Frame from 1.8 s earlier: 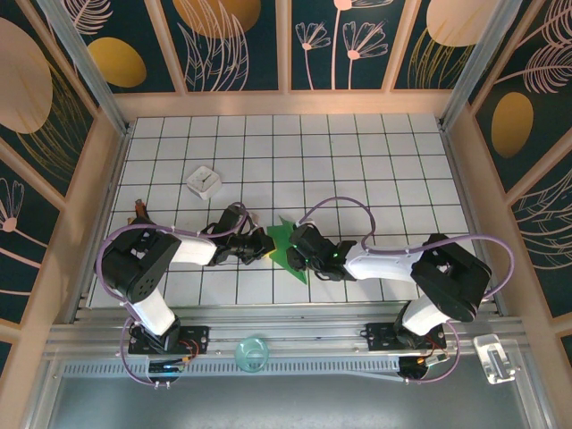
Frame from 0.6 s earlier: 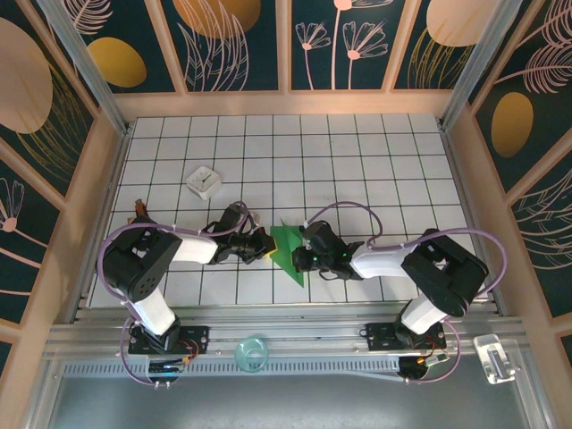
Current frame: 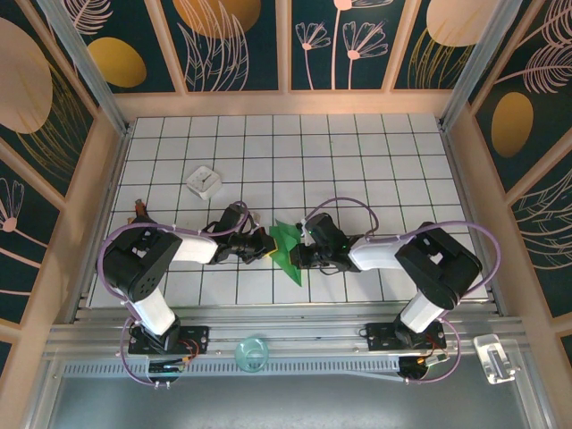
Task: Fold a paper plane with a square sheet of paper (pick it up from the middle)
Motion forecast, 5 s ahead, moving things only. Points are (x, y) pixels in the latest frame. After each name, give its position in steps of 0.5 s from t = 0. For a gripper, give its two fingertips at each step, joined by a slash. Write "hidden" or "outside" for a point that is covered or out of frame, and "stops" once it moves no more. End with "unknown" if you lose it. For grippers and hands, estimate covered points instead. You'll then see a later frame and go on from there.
robot's left gripper: (276, 249)/(276, 248) (276, 248)/(277, 248) (277, 248)/(277, 248) (277, 248)/(277, 248) (269, 244)/(275, 241) (285, 238)/(285, 238) (290, 239)/(290, 239) (288, 240)/(288, 240) (286, 242)/(288, 240) (285, 226)/(290, 223) (284, 234)/(288, 231)
robot's right gripper: (292, 258)/(292, 258) (291, 259)/(294, 258) (290, 256)/(294, 255) (290, 257)/(291, 257) (292, 259)/(293, 258) (290, 259)/(291, 259) (289, 259)/(290, 259) (288, 260)/(291, 259) (294, 257)/(294, 257) (299, 248)/(301, 248) (298, 254)/(303, 252)

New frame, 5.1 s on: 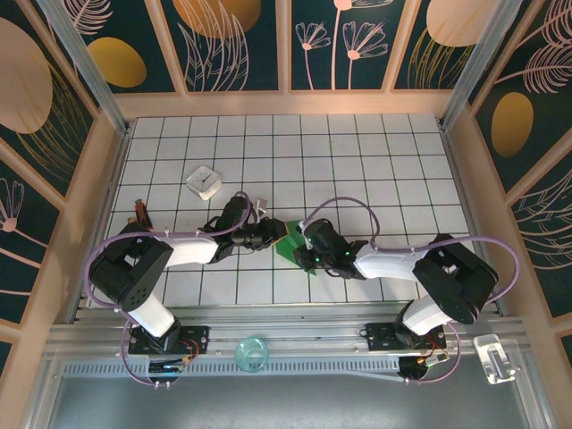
robot's left gripper: (284, 235)/(288, 231) (283, 235)/(287, 233) (282, 246)/(284, 245) (292, 236)/(295, 234) (289, 240)/(292, 238) (287, 241)/(290, 239) (287, 243)/(290, 240) (287, 236)/(291, 233) (283, 244)/(287, 241) (283, 247)/(287, 244) (280, 239)/(284, 236)

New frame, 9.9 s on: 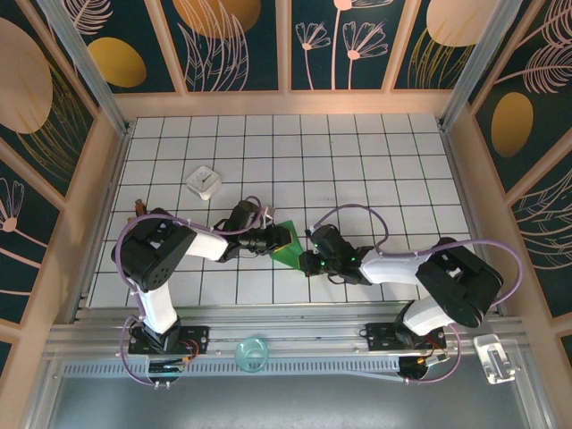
robot's right gripper: (302, 261)/(304, 261) (301, 259)/(304, 259) (304, 264)/(307, 264) (307, 269)/(307, 269) (305, 271)/(306, 270) (306, 269)/(308, 269) (308, 272)/(308, 272) (307, 272)/(309, 272) (306, 273)/(310, 273) (310, 274)/(310, 274) (313, 267)/(313, 267)

